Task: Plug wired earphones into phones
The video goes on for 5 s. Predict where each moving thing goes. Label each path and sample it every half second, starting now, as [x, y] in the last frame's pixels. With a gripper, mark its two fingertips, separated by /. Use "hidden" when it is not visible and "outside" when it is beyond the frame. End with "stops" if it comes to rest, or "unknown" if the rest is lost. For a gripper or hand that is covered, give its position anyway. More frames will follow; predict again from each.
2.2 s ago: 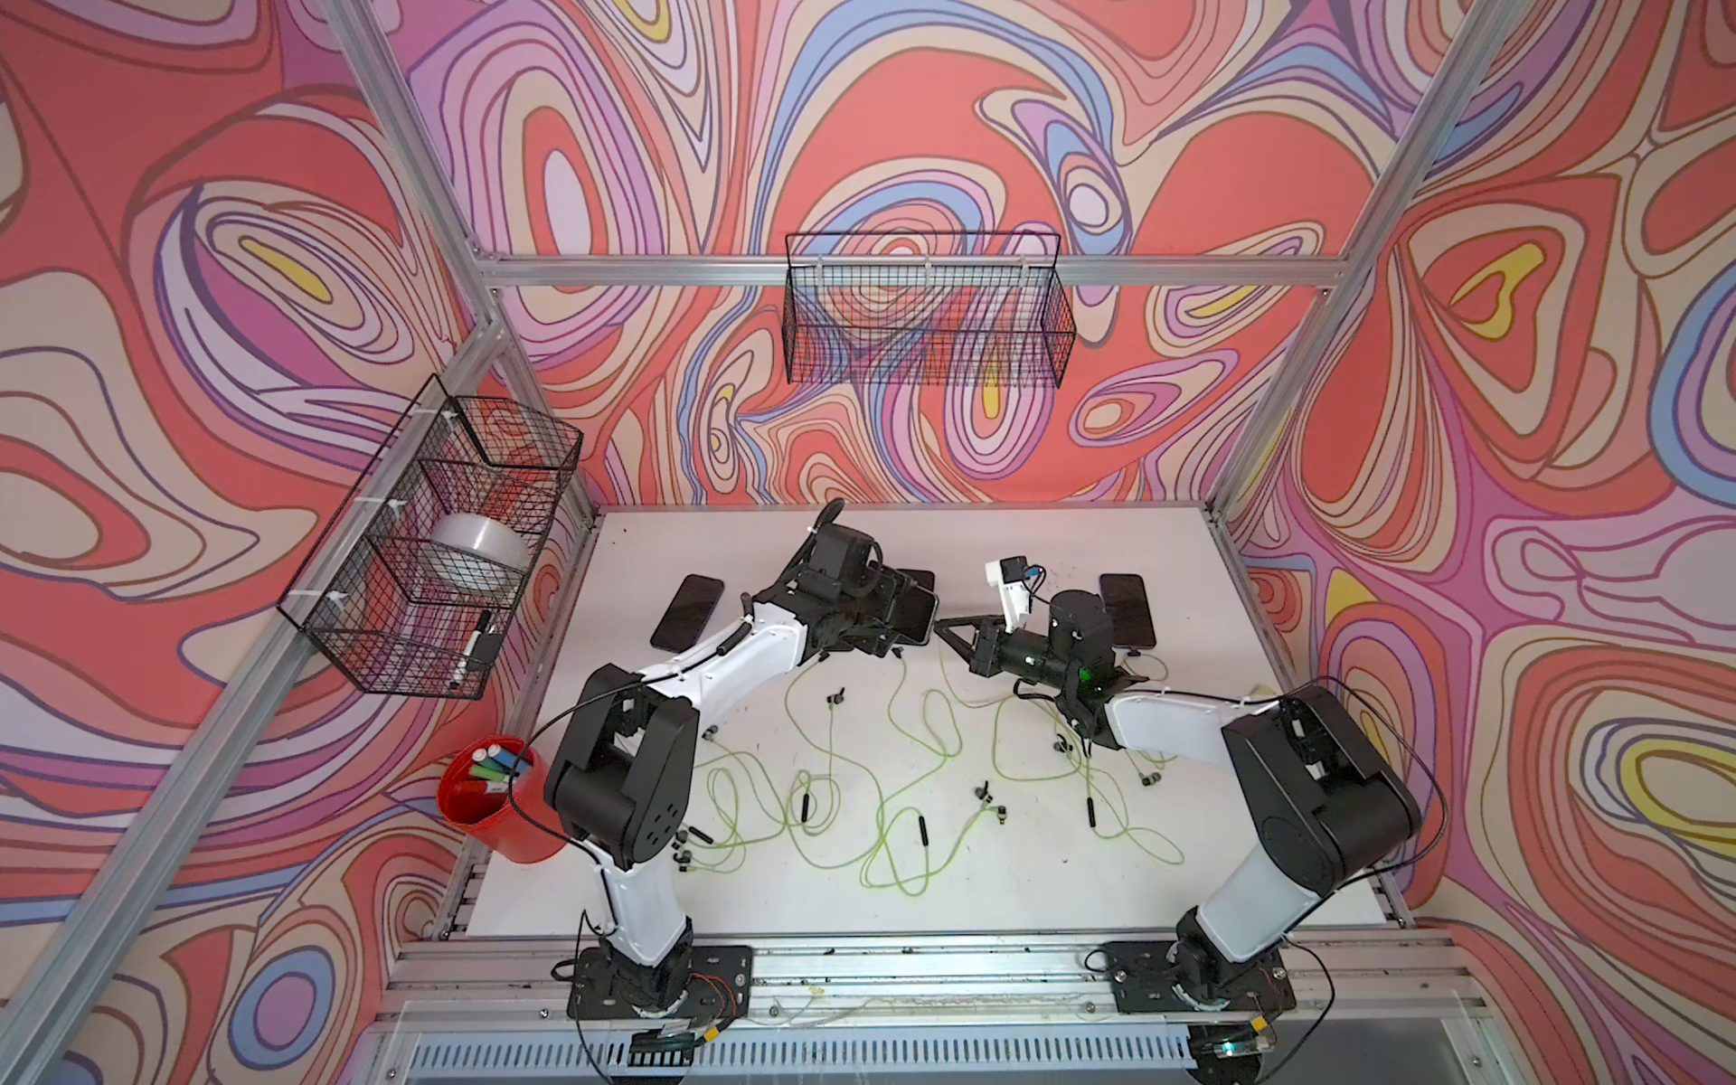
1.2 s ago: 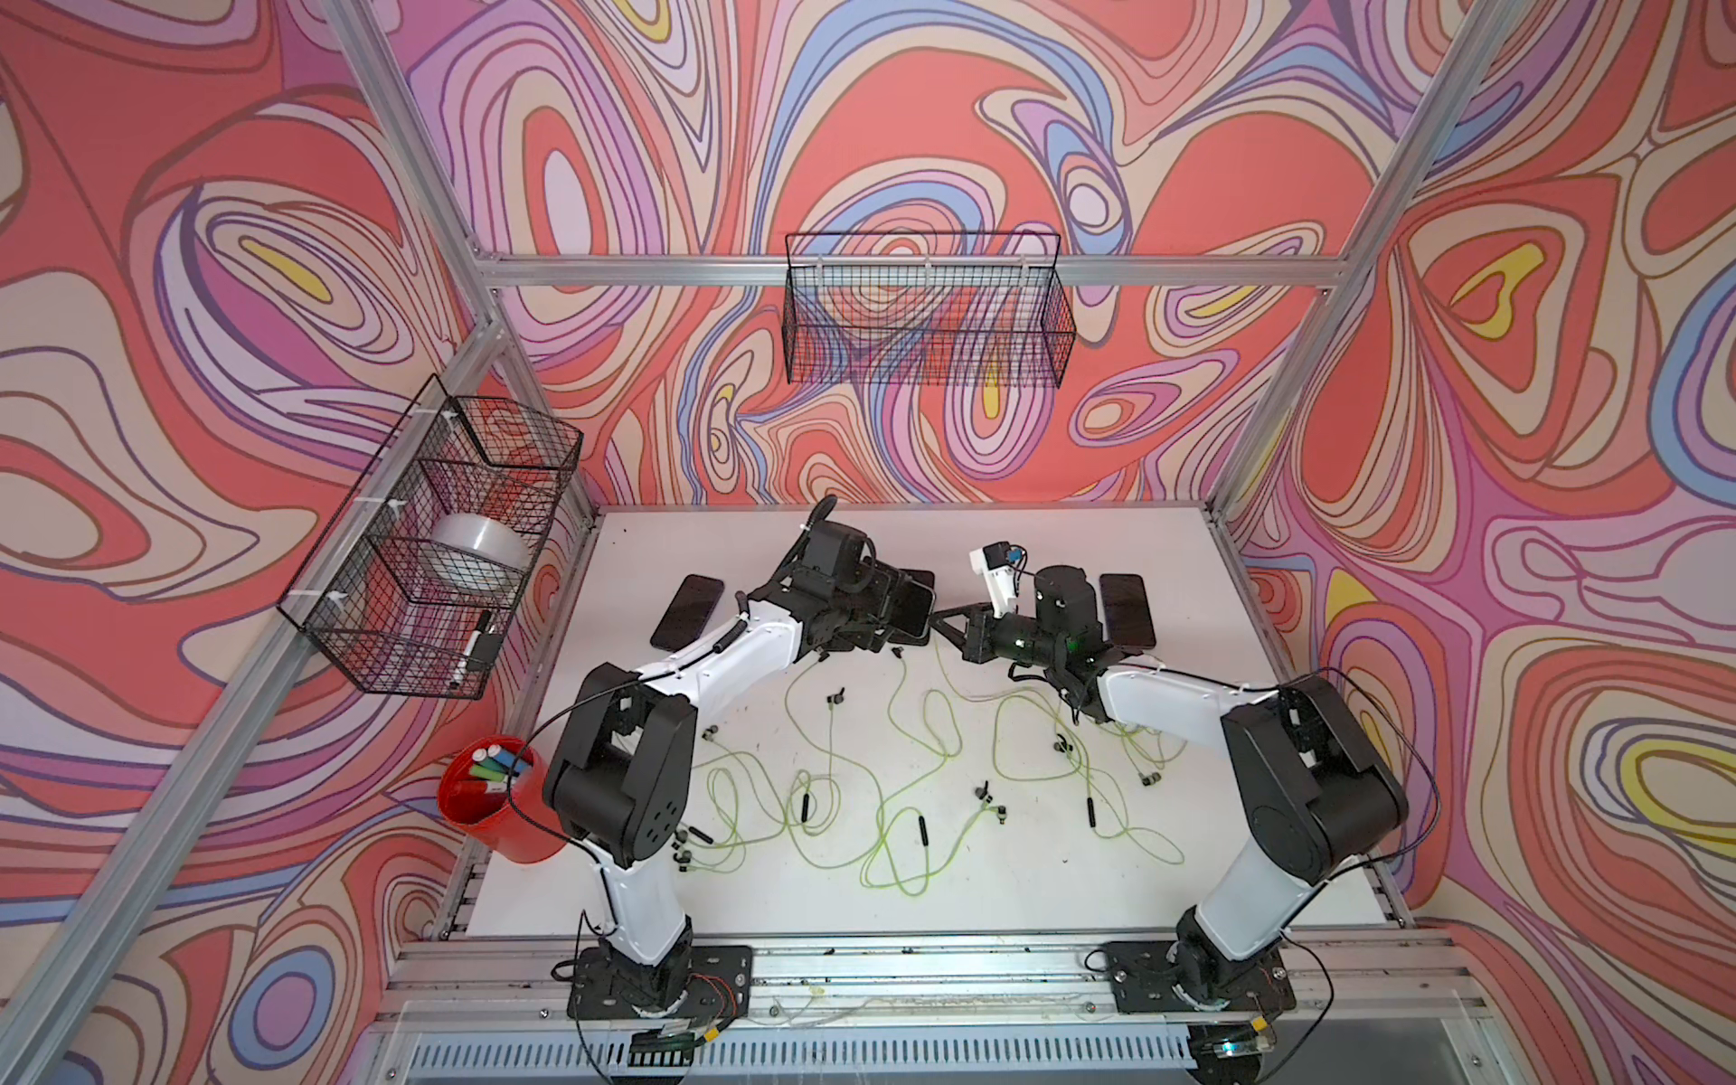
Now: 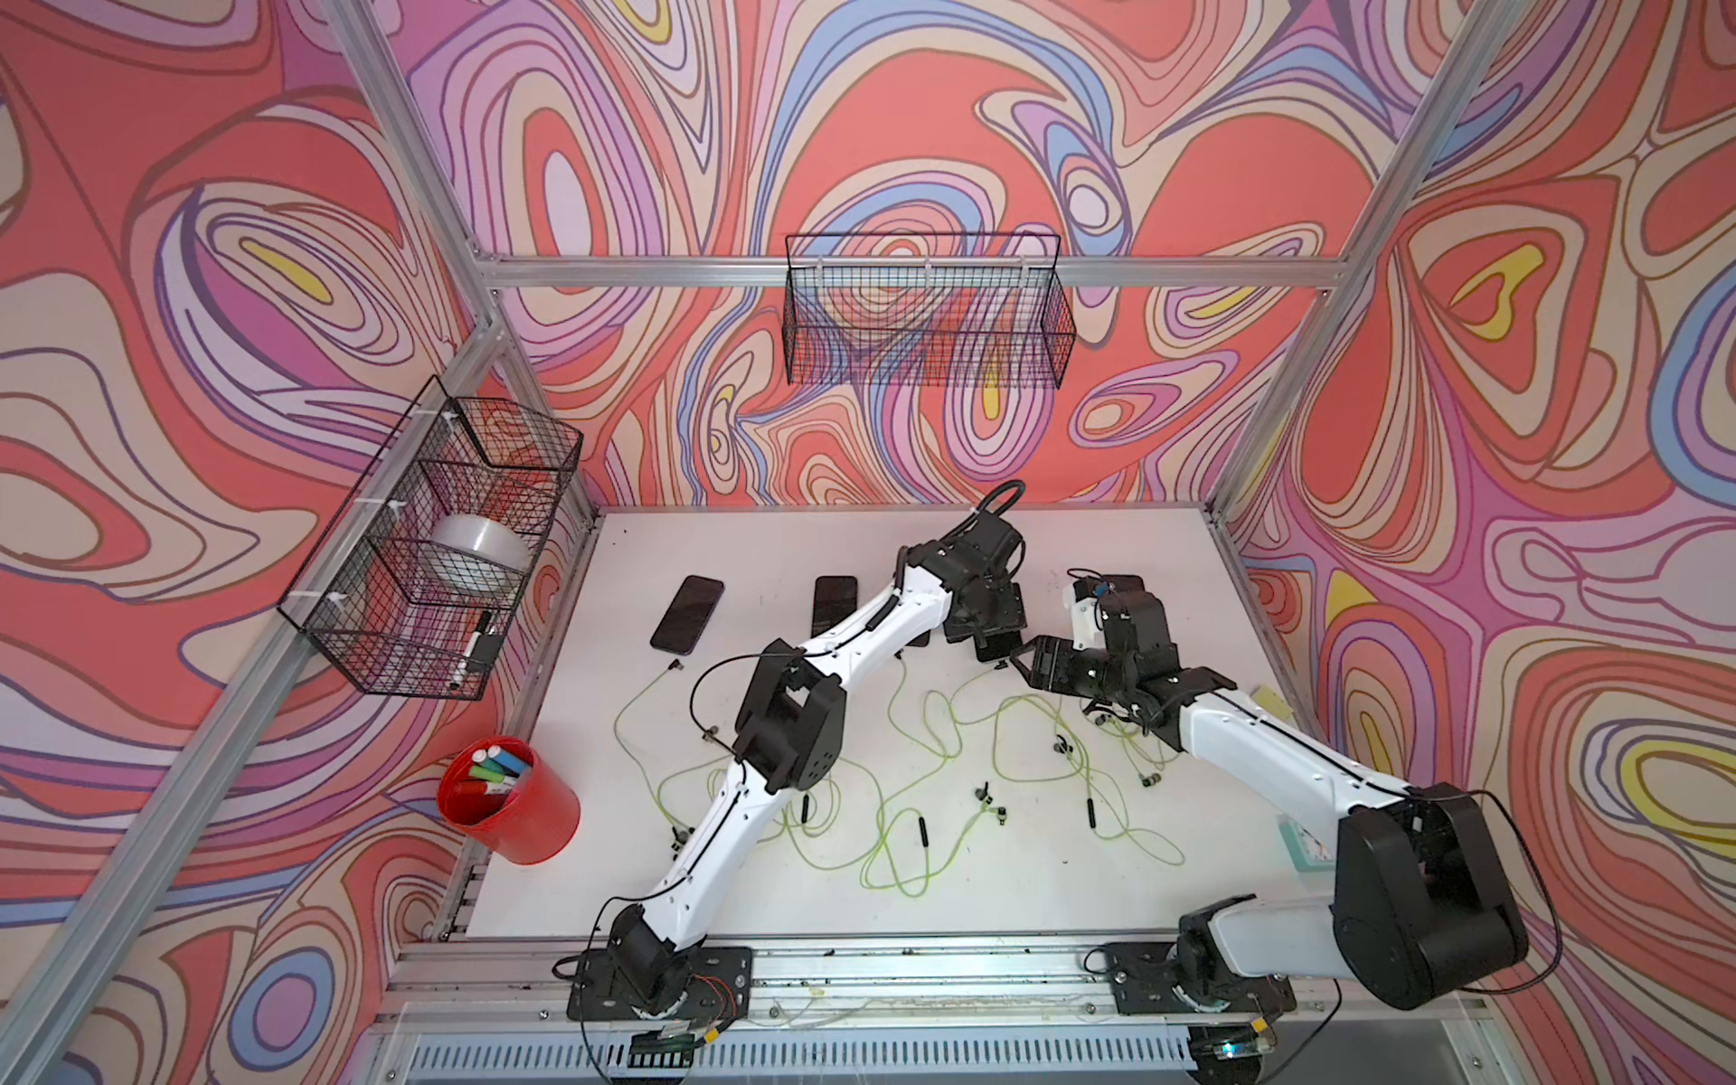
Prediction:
robot's left gripper: [973, 628]/[1016, 618] [973, 632]/[1014, 629] [971, 625]/[1027, 623] [866, 568]/[912, 548] [800, 650]/[837, 625] [797, 645]/[831, 621] [807, 640]/[838, 616] [810, 647]/[835, 624] [807, 650]/[830, 627] [823, 640]/[841, 617] [823, 649]/[839, 627]
robot's right gripper: [1012, 655]/[1046, 662] [1023, 681]/[1058, 688] [1034, 692]/[1070, 701] [963, 679]/[991, 676] [889, 660]/[908, 653] [893, 655]/[902, 652] [918, 659]/[919, 659] [898, 657]/[911, 654] [897, 657]/[898, 657] [910, 669]/[911, 669] [890, 662]/[903, 660]

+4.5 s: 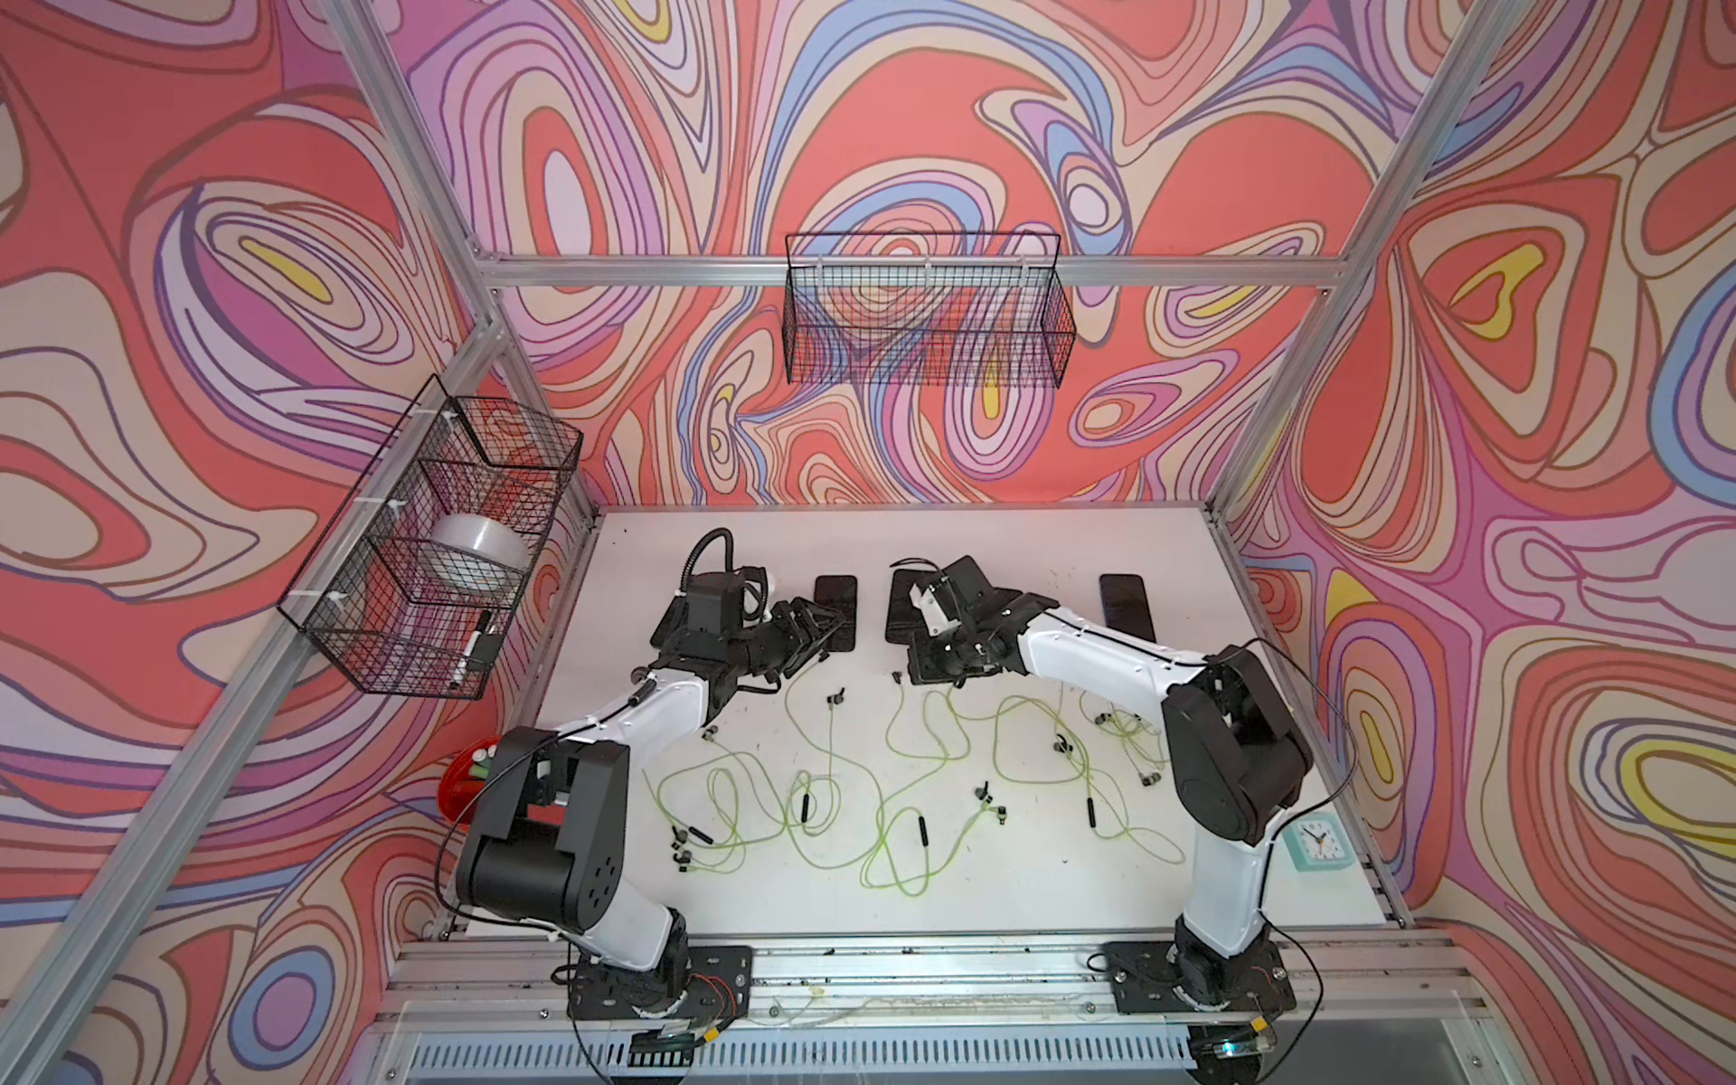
robot's right gripper: [910, 669]/[911, 669] [890, 663]/[903, 660] [889, 676]/[903, 670] [889, 680]/[901, 674] [895, 677]/[901, 674] [901, 669]/[901, 668] [894, 681]/[905, 678] [902, 691]/[903, 690] [888, 694]/[888, 694] [840, 668]/[840, 668] [853, 657]/[853, 657]

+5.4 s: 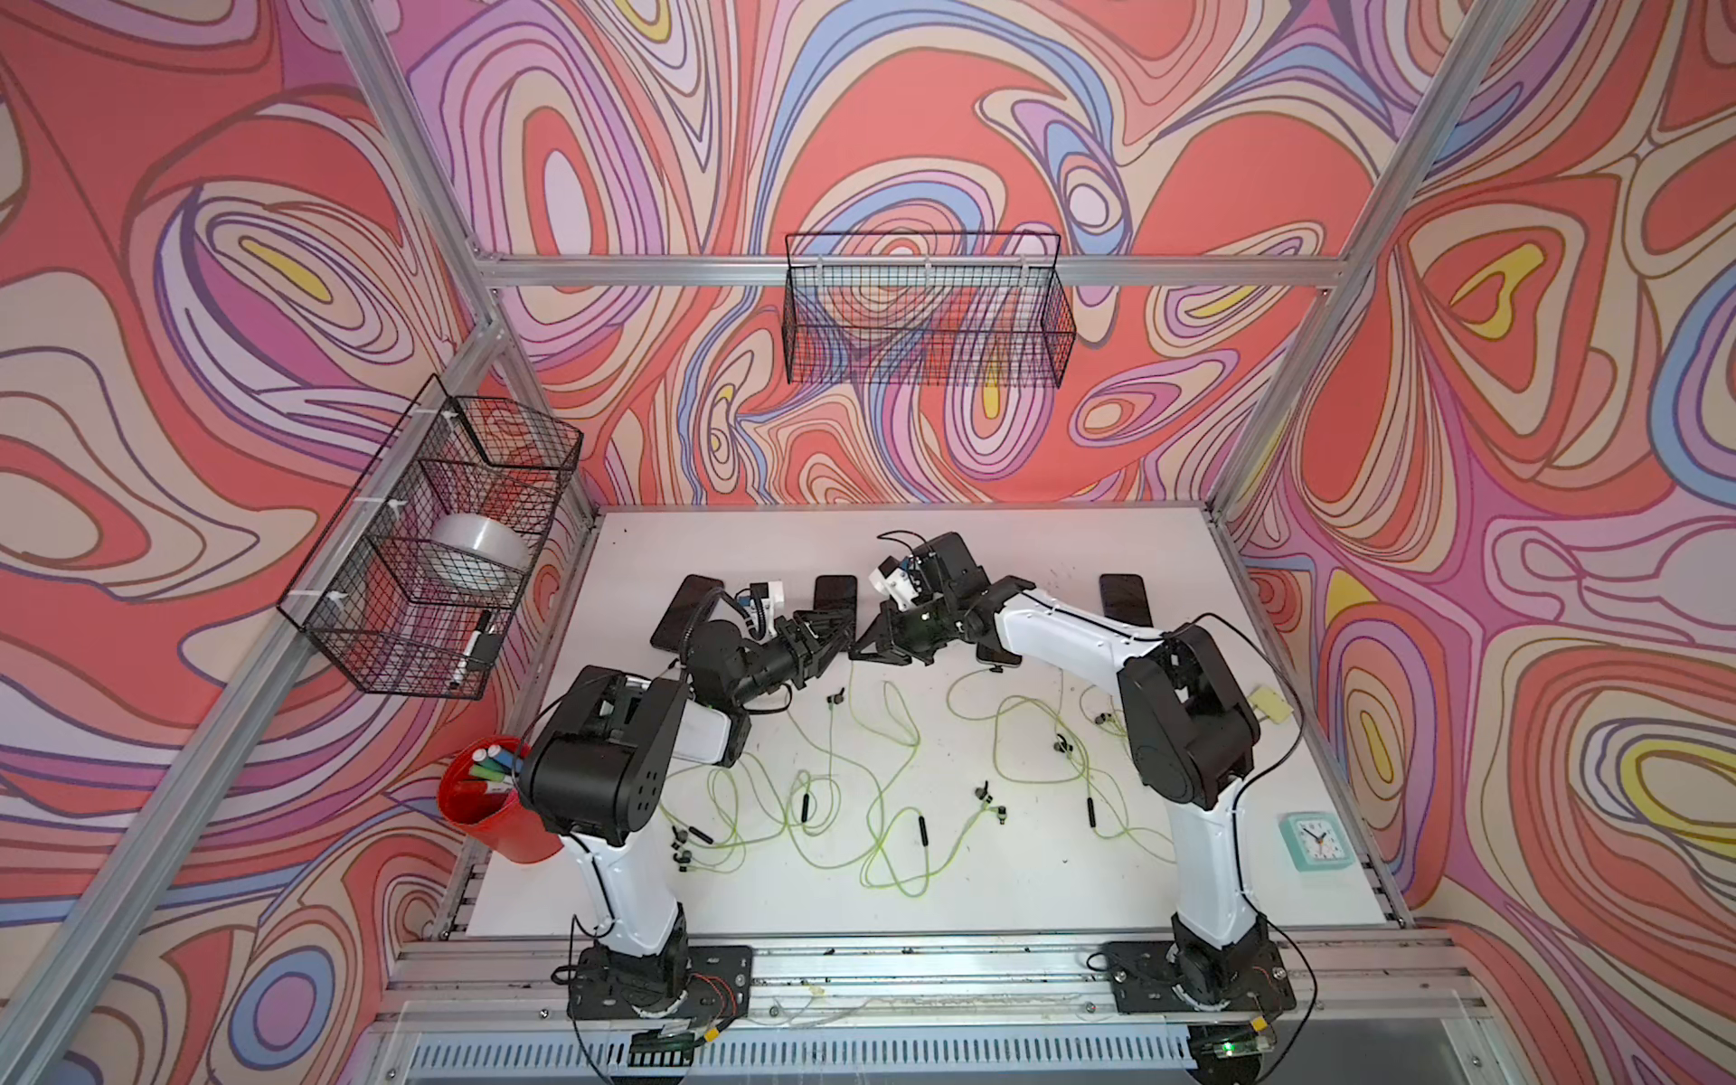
robot's left gripper: [851, 632]/[852, 617] [852, 634]/[854, 618] [853, 635]/[855, 627] [853, 639]/[855, 633] [852, 638]/[853, 632] [854, 629]/[855, 626] [849, 634]/[849, 633] [843, 596]/[843, 595] [849, 583]/[849, 582] stops
robot's right gripper: [851, 654]/[851, 654] [851, 654]/[851, 654] [851, 655]/[852, 655] [852, 657]/[852, 657] [854, 653]/[864, 657] [878, 644]/[892, 640] [877, 656]/[888, 648] [881, 631]/[892, 635] [863, 598]/[869, 603] [858, 592]/[862, 597] [858, 590]/[860, 592]

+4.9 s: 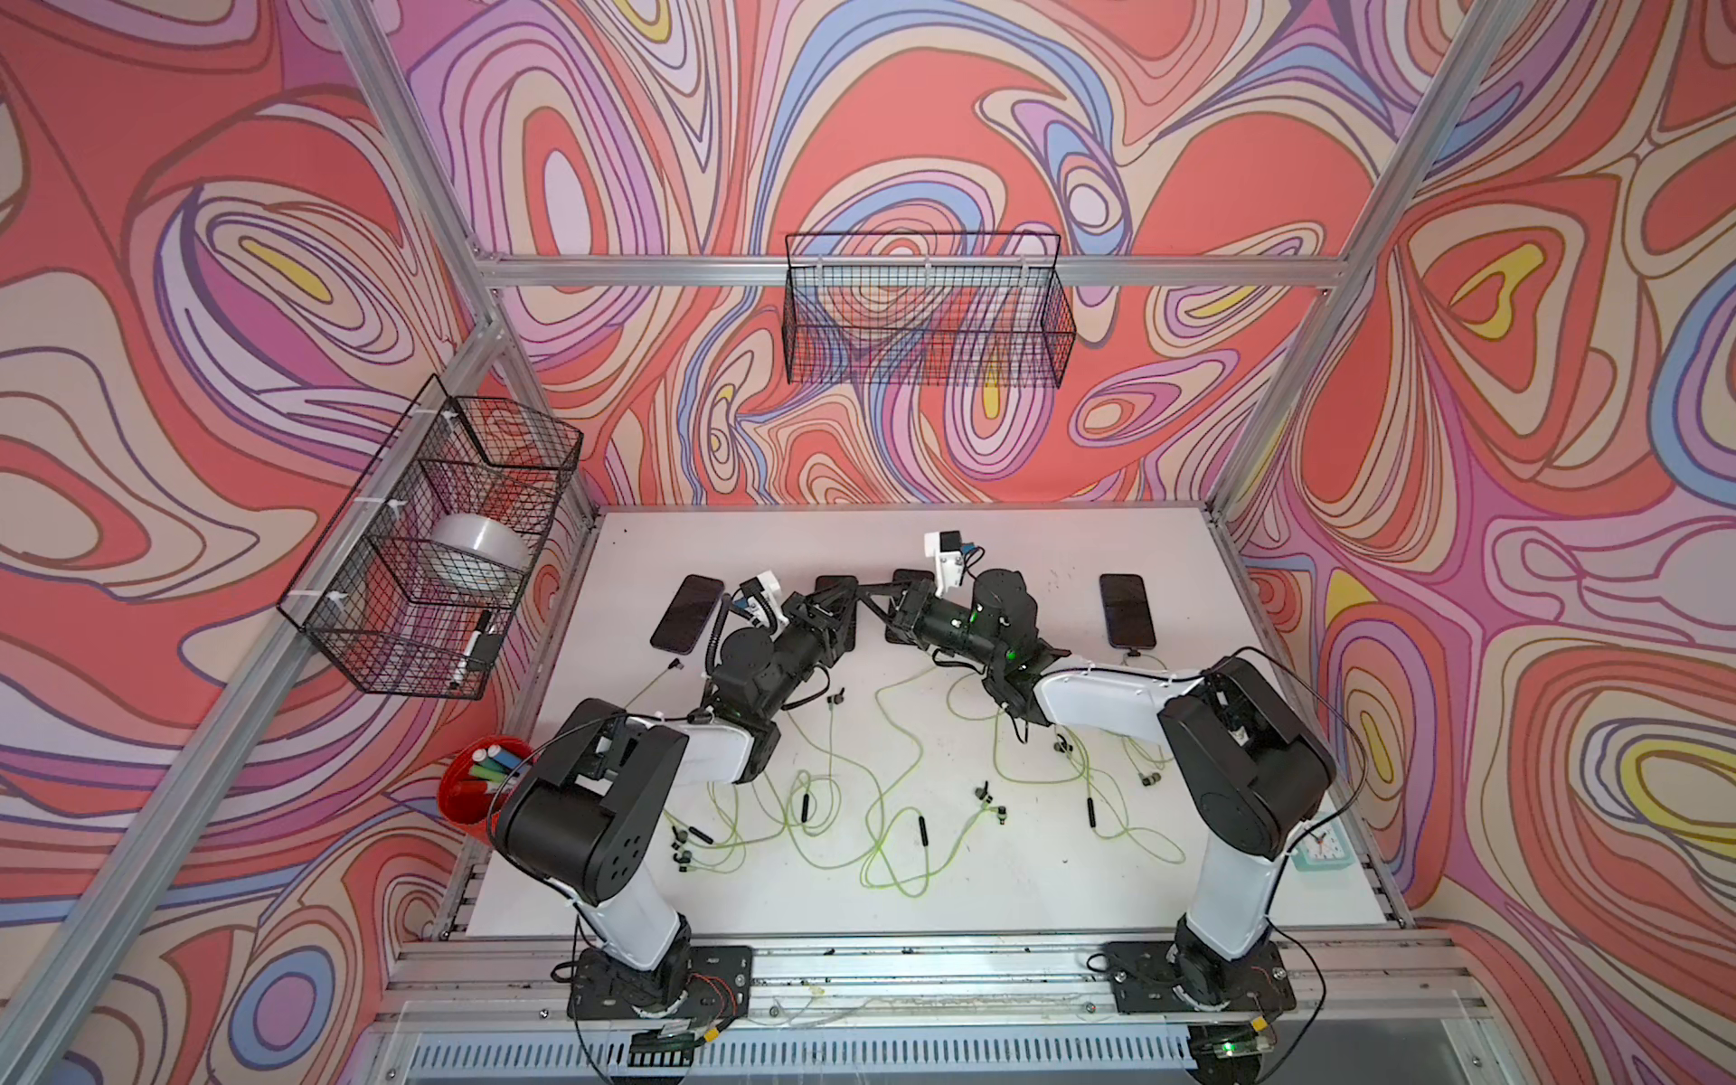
robot's left gripper: [856, 584]/[856, 583] [853, 602]/[851, 581] [875, 615]/[880, 604] [906, 643]/[907, 635] [907, 642]/[908, 636] [907, 643]/[909, 633] [910, 637]/[911, 631] [913, 635]/[913, 635] [913, 627]/[913, 627] stops
robot's right gripper: [858, 590]/[860, 592] [867, 599]/[869, 600] [916, 612]/[918, 613] stops

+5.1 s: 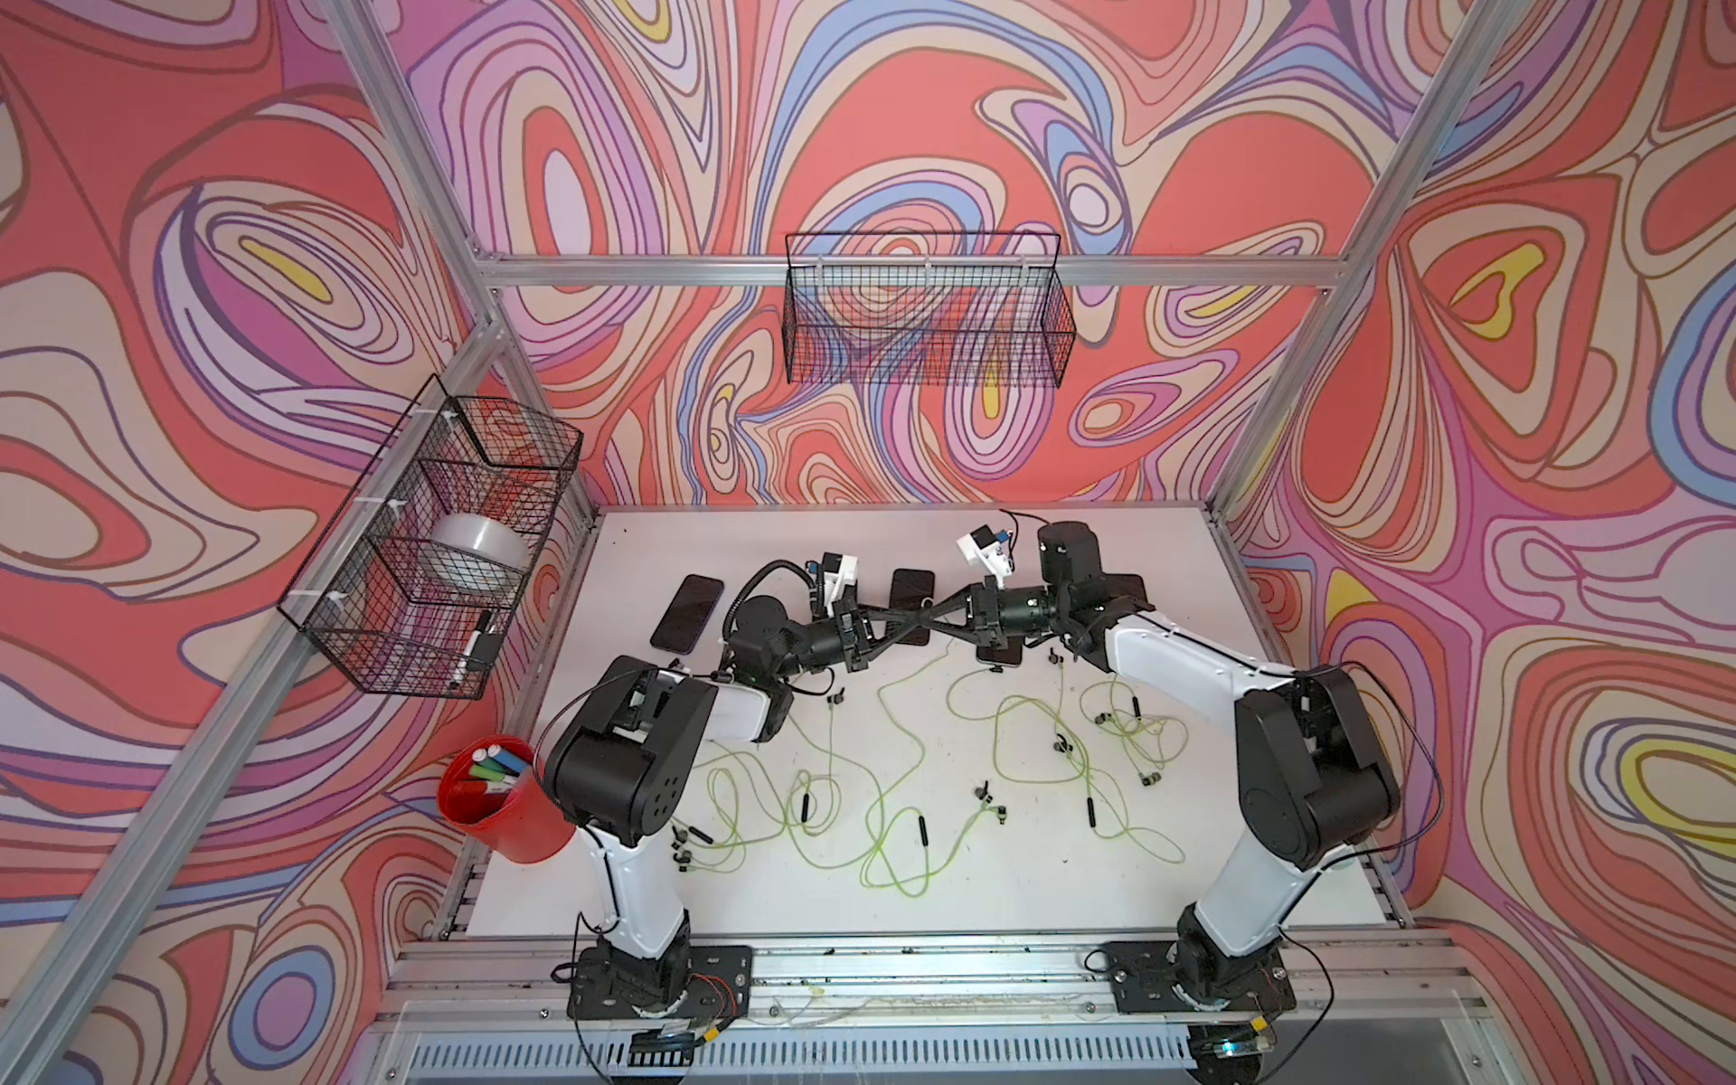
black smartphone: [911, 608] [911, 608] [911, 608] [911, 608] [911, 608] [911, 608] [910, 609] [903, 617] [890, 635] stops
robot's left gripper: [918, 622]/[918, 622] [918, 621]/[918, 621] [923, 625]/[925, 615] [898, 547]/[934, 529] [881, 585]/[936, 587] [883, 608]/[937, 620] [878, 617]/[928, 632] [876, 631]/[914, 644] [868, 629]/[919, 649] [873, 635]/[911, 648] [866, 631]/[908, 633]
robot's right gripper: [920, 619]/[921, 621] [921, 619]/[921, 620] [923, 618]/[924, 619] [975, 640]/[977, 641] [1006, 674]/[1008, 675] [1010, 680]/[1013, 681] [1010, 683]/[1013, 685] [1009, 684]/[1012, 686] [1007, 681]/[1010, 683] [1008, 677]/[1010, 678] [988, 664]/[991, 665]

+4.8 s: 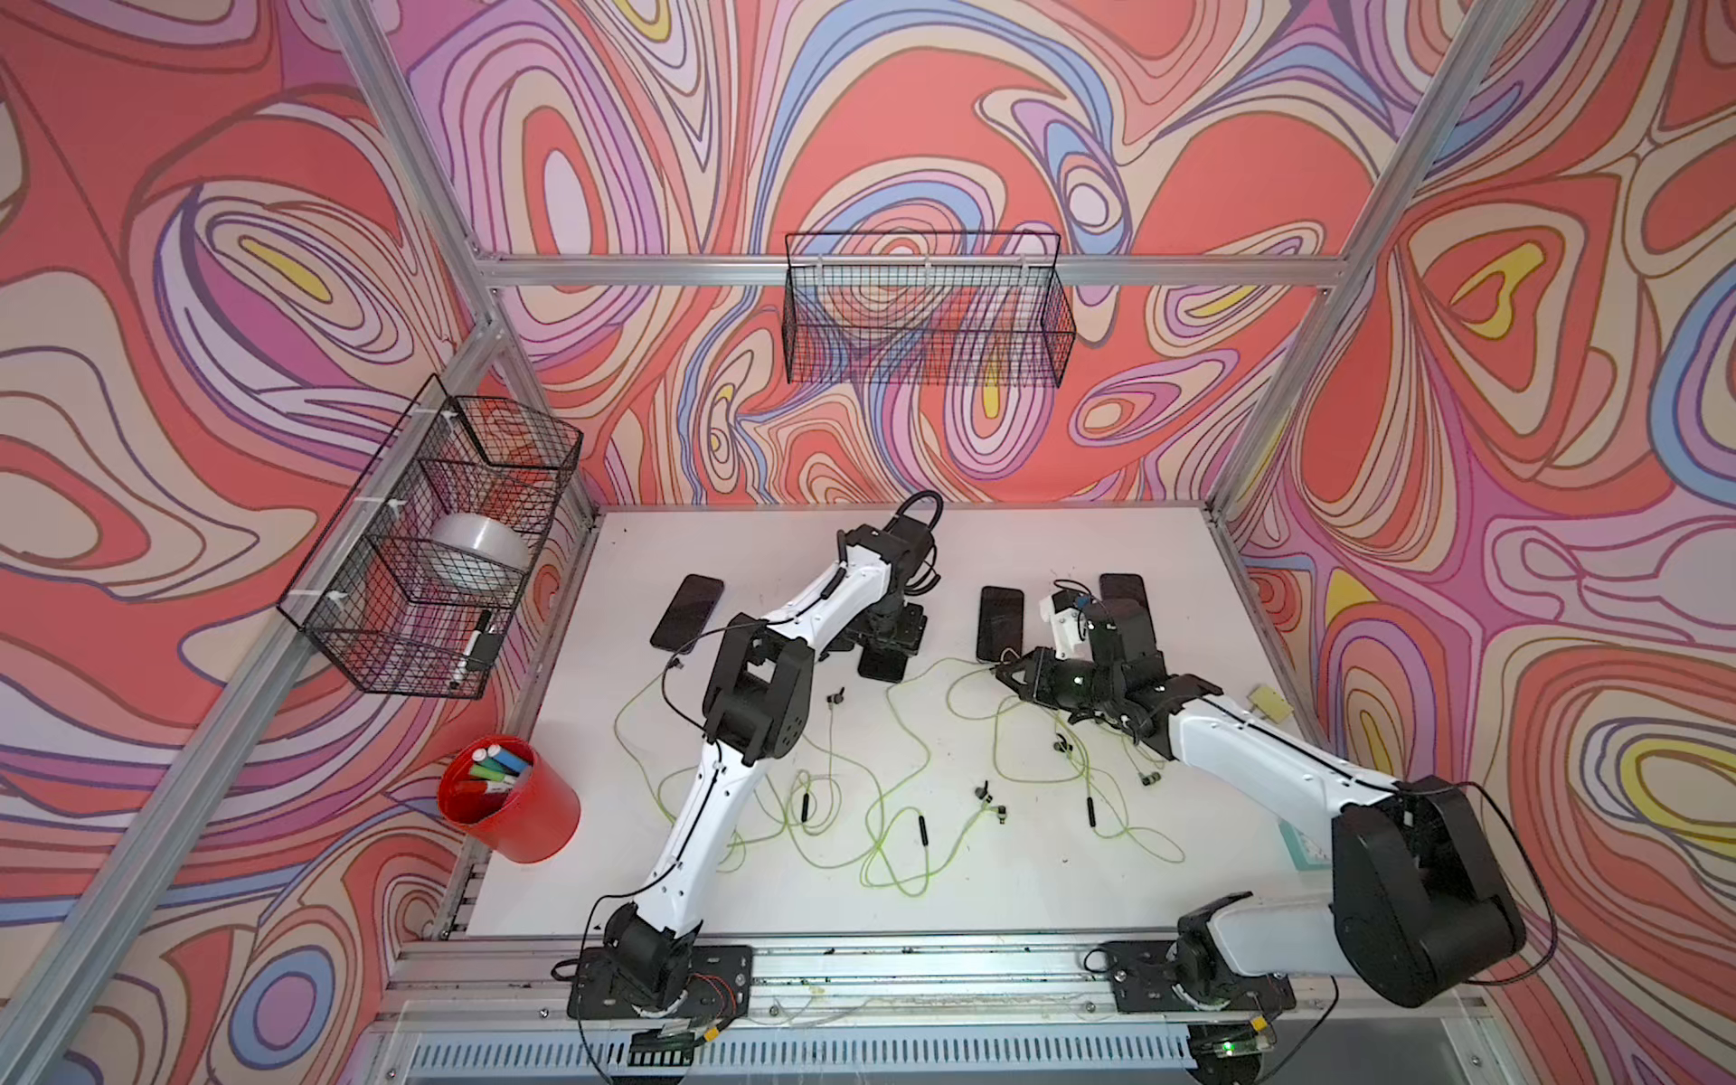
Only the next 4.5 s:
black smartphone: [890, 646] [873, 602] [873, 632] stops
robot's left gripper: [867, 643]/[907, 652] [854, 612]/[894, 592] [869, 657]/[887, 614] [879, 650]/[888, 604] stops
robot's right gripper: [999, 673]/[1002, 674] [971, 652]/[973, 652] [926, 637]/[928, 636] stops

